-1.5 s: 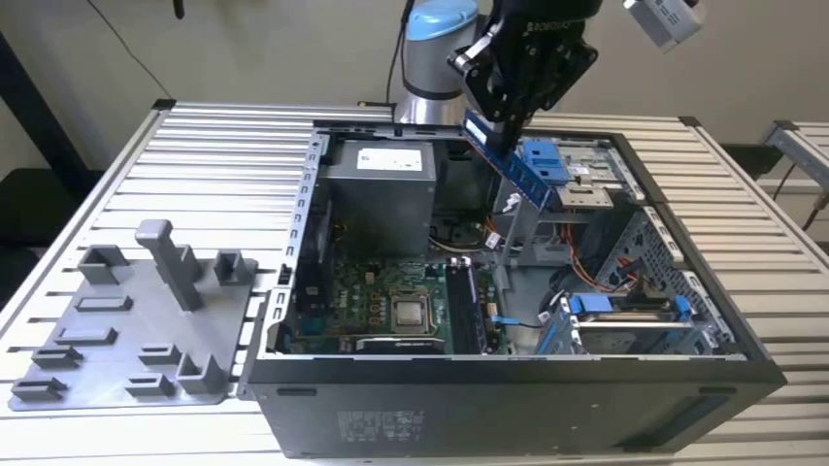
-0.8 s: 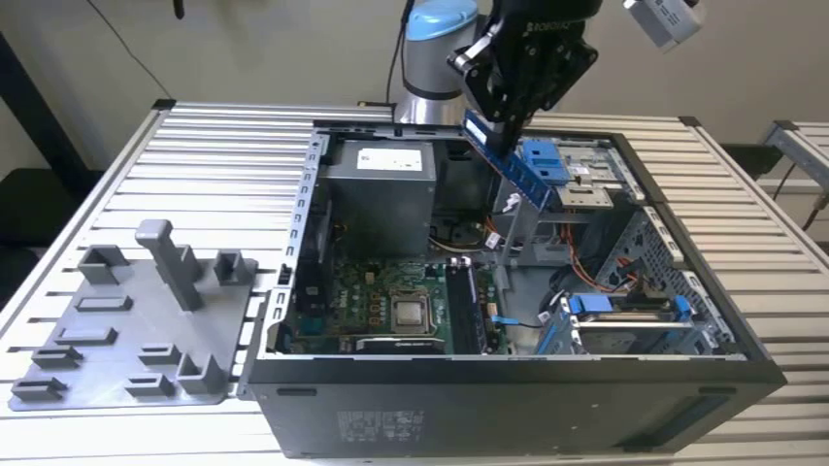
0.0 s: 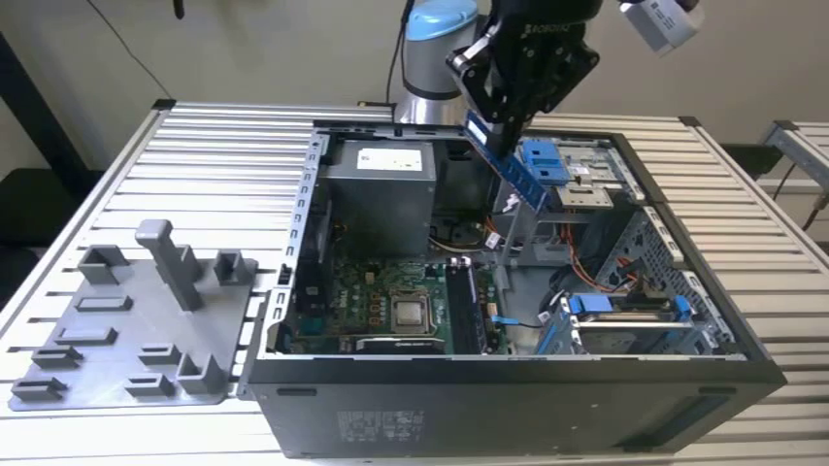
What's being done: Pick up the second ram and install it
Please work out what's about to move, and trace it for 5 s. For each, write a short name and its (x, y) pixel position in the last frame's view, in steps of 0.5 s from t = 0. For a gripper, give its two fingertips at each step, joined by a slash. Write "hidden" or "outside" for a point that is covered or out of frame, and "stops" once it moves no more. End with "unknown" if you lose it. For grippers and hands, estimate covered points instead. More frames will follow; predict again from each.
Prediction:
blue RAM stick: (505, 160) (505, 162) (504, 164) (504, 165) (503, 167) (502, 170) (501, 172) stops

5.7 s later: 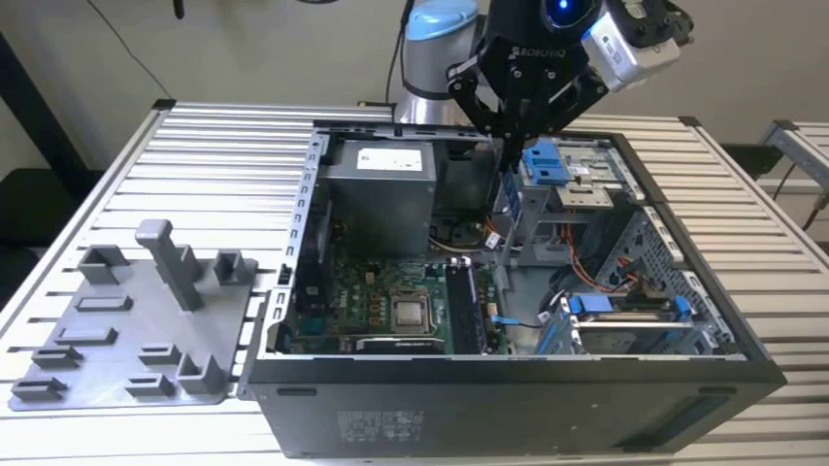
blue RAM stick: (508, 185) (508, 185) (508, 187) (508, 189) (507, 192) (506, 194) (506, 197) (505, 199) (504, 201) (501, 204) (498, 207)
gripper: (508, 164)/(504, 164) (508, 164)/(504, 164) (508, 165)/(504, 165) (507, 168)/(503, 168) (506, 170)/(502, 170) (505, 172)/(501, 172) (504, 174)/(500, 174) (504, 176)/(500, 176) (503, 178)/(499, 178) (501, 180)/(497, 180) (500, 184)/(496, 184)

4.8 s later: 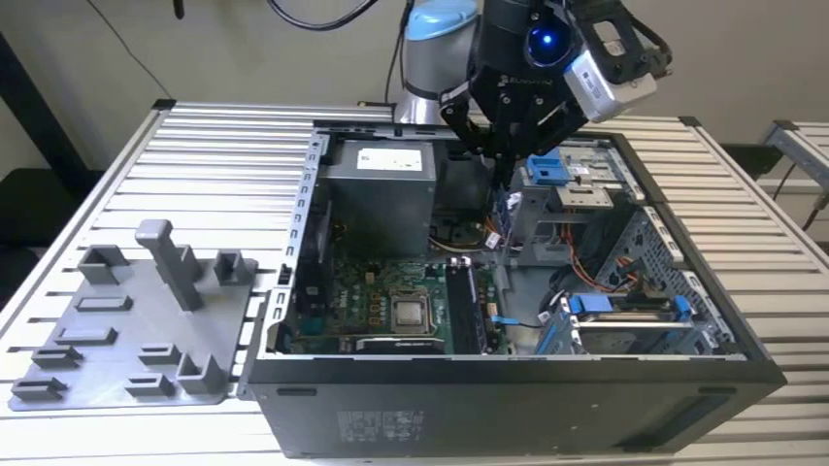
blue RAM stick: (500, 206) (496, 209) (494, 212) (493, 214) (493, 217) (491, 221) (490, 226) (489, 231) (488, 233) (488, 234) (487, 240)
gripper: (500, 182)/(496, 182) (497, 185)/(493, 185) (492, 189)/(488, 189) (492, 190)/(488, 190) (492, 191)/(488, 191) (491, 194)/(487, 193) (490, 198)/(487, 198) (489, 205)/(485, 205) (488, 208)/(485, 207) stops

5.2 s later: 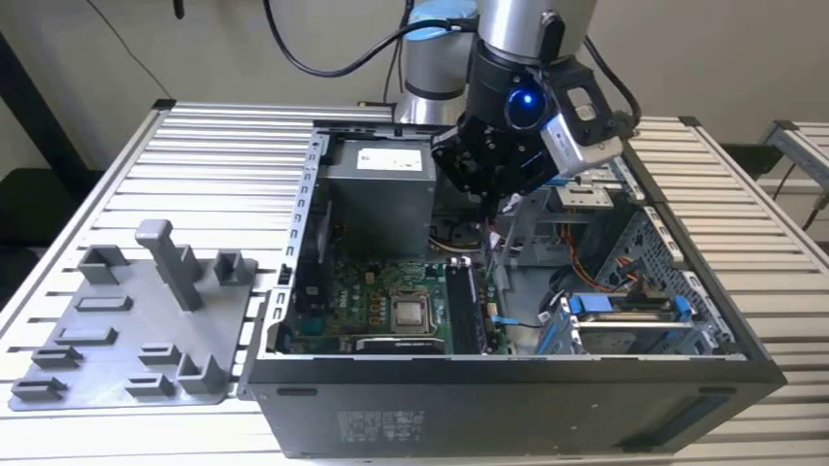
blue RAM stick: (487, 242) (485, 248) (484, 254) (482, 260) (481, 267) (478, 272) (475, 277) (472, 282) (470, 287) stops
gripper: (487, 215)/(483, 215) (485, 221)/(482, 221) (484, 227)/(480, 227) (483, 235)/(479, 235) (482, 240)/(478, 241) (480, 246)/(477, 246) (478, 251)/(474, 252) (473, 257)/(469, 257) (471, 263)/(468, 263) (470, 268)/(466, 268) (469, 269)/(466, 269)

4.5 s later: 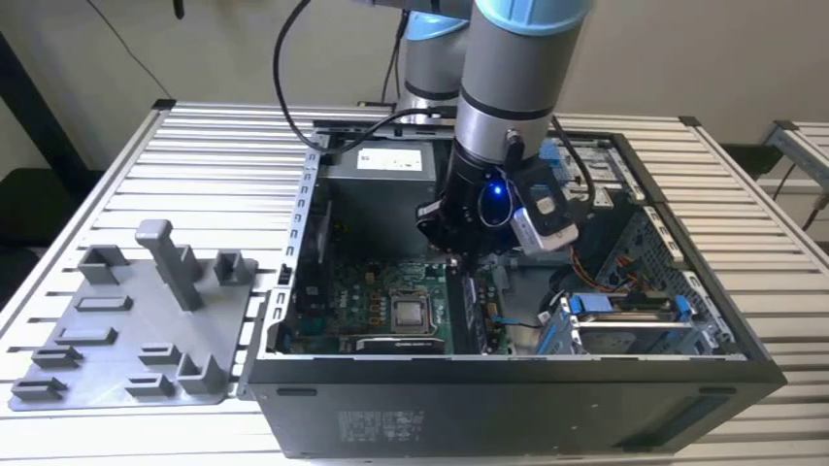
gripper: (470, 268)/(466, 268) (469, 269)/(466, 269) (469, 269)/(466, 269) (469, 269)/(466, 269) (469, 270)/(466, 270) (470, 270)/(467, 270) (470, 270)/(467, 270) (468, 275)/(465, 275) (466, 279)/(463, 279) stops

